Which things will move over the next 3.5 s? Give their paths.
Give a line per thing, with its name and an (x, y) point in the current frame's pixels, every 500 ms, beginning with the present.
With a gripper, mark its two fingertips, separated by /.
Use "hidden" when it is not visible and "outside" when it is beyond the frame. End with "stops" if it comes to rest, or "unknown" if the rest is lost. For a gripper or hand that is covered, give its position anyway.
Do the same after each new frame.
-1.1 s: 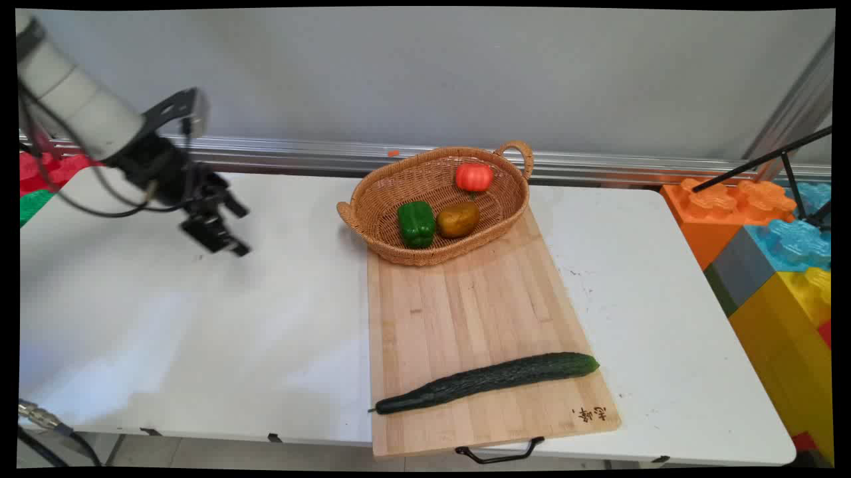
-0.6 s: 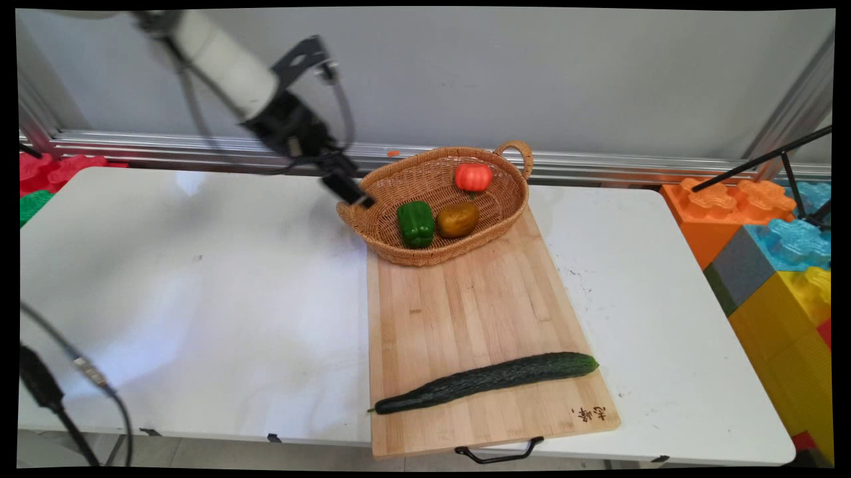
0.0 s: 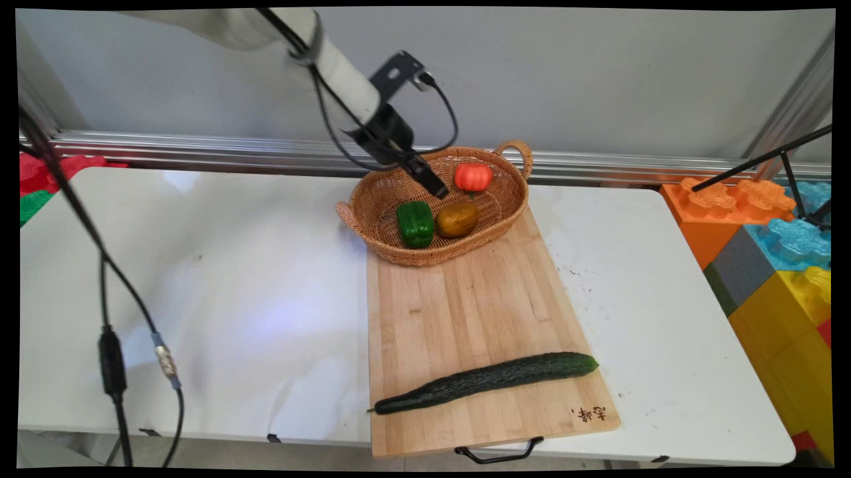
brown potato: (457, 219) (457, 220) (456, 221) (464, 208) (486, 194) (502, 225) (503, 263) (497, 297)
robot gripper: (443, 194)/(431, 173) (468, 213)/(457, 197) (474, 224)/(463, 209) (482, 215)/(471, 199) (507, 200)/(495, 184) (523, 235)/(510, 216) (522, 274)/(509, 253) (516, 307)/(504, 287)

